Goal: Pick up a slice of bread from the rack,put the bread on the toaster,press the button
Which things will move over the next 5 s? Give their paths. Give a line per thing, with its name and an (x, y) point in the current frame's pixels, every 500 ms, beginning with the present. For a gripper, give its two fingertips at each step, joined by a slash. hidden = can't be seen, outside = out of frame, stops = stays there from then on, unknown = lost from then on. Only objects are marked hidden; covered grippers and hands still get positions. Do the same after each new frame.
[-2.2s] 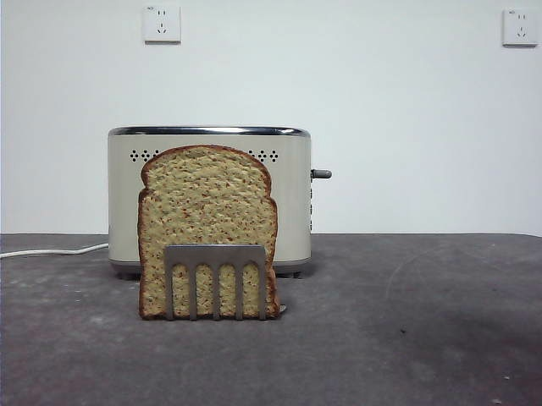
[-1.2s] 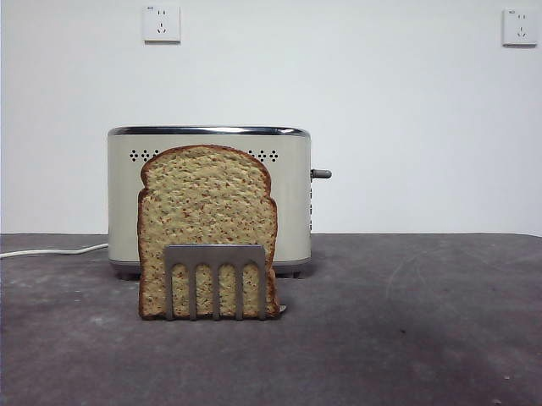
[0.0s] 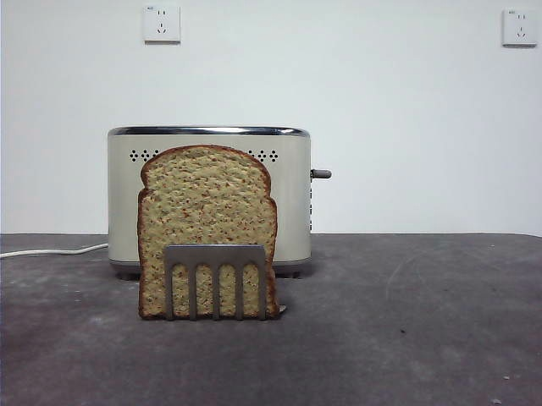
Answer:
slice of brown bread: (208, 233) (208, 233) (208, 233) (208, 233) (208, 233) (208, 226) (203, 157) (190, 47) (183, 54) (195, 89) (201, 115)
left gripper: outside outside outside (159, 63)/(160, 63) (208, 153)/(210, 146) (218, 171)/(219, 164) (209, 100)/(209, 98) (196, 0)/(196, 0) outside (199, 52)/(200, 51) (209, 73)/(208, 69)

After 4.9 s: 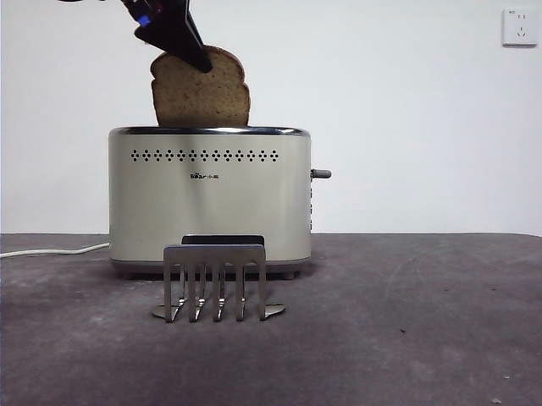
slice of brown bread: (202, 107) (200, 146) (200, 146) (200, 146) (200, 146) (200, 156) (200, 172) (200, 165) (199, 143) stops
gray toaster lever: (321, 174) (322, 177) (322, 177) (322, 177) (322, 177) (322, 186) (323, 204) (322, 197) (322, 173) stops
left gripper: (208, 69)/(208, 69) (209, 84)/(208, 71) (188, 21)/(187, 17) outside outside outside outside outside outside outside outside
right gripper: outside outside outside (356, 60)/(358, 64) (328, 123)/(330, 124) (321, 172)/(323, 173) (319, 195)/(322, 197) (323, 188)/(326, 190) (328, 162)/(330, 163) outside outside

